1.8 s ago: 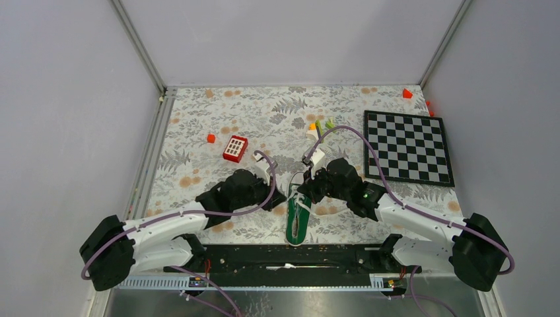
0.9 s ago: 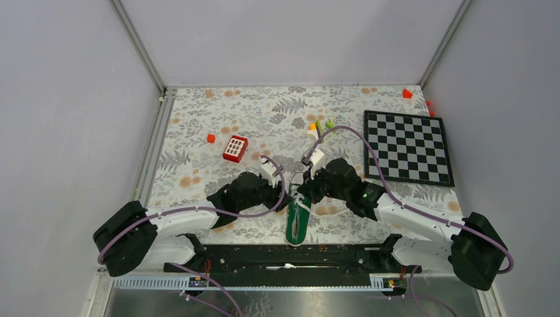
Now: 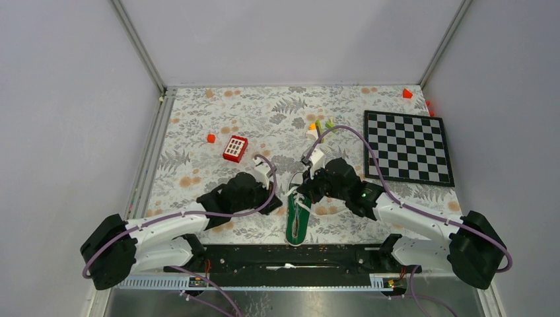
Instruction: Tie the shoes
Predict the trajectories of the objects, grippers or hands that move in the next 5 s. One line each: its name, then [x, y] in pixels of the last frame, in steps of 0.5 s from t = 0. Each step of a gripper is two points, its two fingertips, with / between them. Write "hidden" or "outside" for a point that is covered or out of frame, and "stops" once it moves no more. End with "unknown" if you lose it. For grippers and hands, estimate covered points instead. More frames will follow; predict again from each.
robot's left gripper: [282, 202]/[282, 203] [291, 208]/[292, 208] [288, 200]/[294, 205] [277, 185]/[285, 191] [286, 184]/[291, 187] [277, 184]/[286, 191] [286, 193]/[295, 202] [293, 193]/[300, 200] [297, 192]/[303, 198] [297, 193]/[301, 197] [300, 195]/[301, 196]

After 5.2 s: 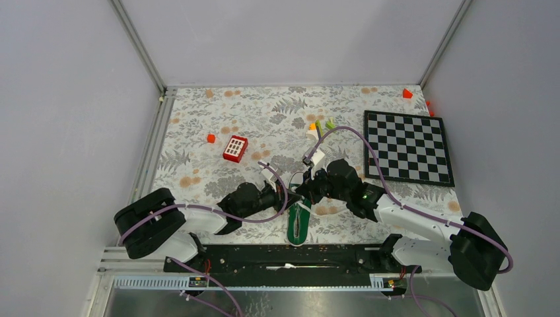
robot's right gripper: [296, 190]/[296, 190] [296, 190]/[296, 190] [296, 190]/[296, 190] [294, 192]/[300, 187] [326, 190]/[334, 189] [317, 204]/[333, 207] [294, 190]/[312, 188] [291, 193]/[304, 191] [291, 194]/[302, 192] [298, 194]/[299, 194] [300, 192]/[300, 192]

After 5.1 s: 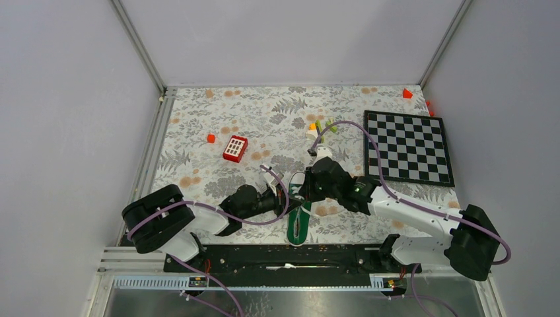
robot's right gripper: [300, 192]/[300, 192] [299, 191]/[310, 190] [333, 194]/[345, 197] [344, 212]/[355, 220] [341, 205]/[344, 208] [338, 202]/[343, 206] [341, 199]/[341, 199] [300, 178]/[300, 178] [287, 180]/[287, 180] [294, 192]/[294, 192] [292, 202]/[292, 202]

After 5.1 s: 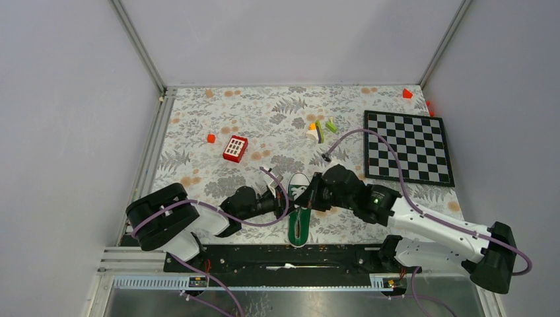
robot's right gripper: [296, 201]/[296, 201] [308, 210]/[308, 210] [308, 207]/[308, 207] [308, 212]/[310, 213] [308, 207]/[319, 209] [300, 204]/[313, 206] [300, 204]/[316, 206] [293, 190]/[307, 192] [290, 192]/[300, 194] [297, 196]/[299, 196] [298, 196]/[298, 196]

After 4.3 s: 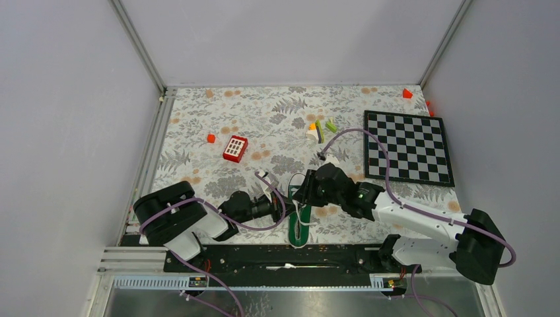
robot's right gripper: [294, 196]/[301, 197] [298, 196]/[298, 196] [298, 196]/[298, 196] [298, 196]/[298, 196] [298, 196]/[298, 196] [299, 197]/[299, 197] [299, 191]/[311, 193] [303, 215]/[313, 213] [297, 223]/[305, 220] [302, 219]/[302, 219] [304, 222]/[304, 222]

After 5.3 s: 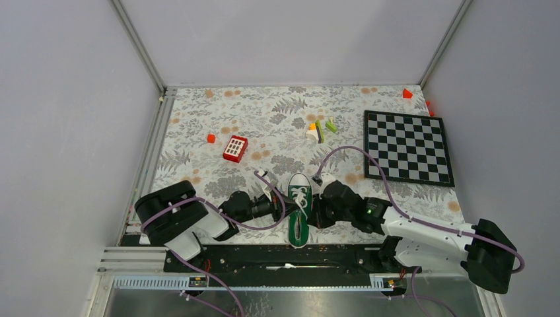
robot's right gripper: [307, 221]/[307, 221] [314, 224]/[314, 224] [314, 227]/[314, 227] [308, 223]/[316, 220] [306, 201]/[312, 200] [301, 204]/[306, 203] [299, 202]/[304, 201] [302, 203]/[308, 202] [299, 209]/[305, 206] [302, 205]/[305, 204] [304, 202]/[309, 200]

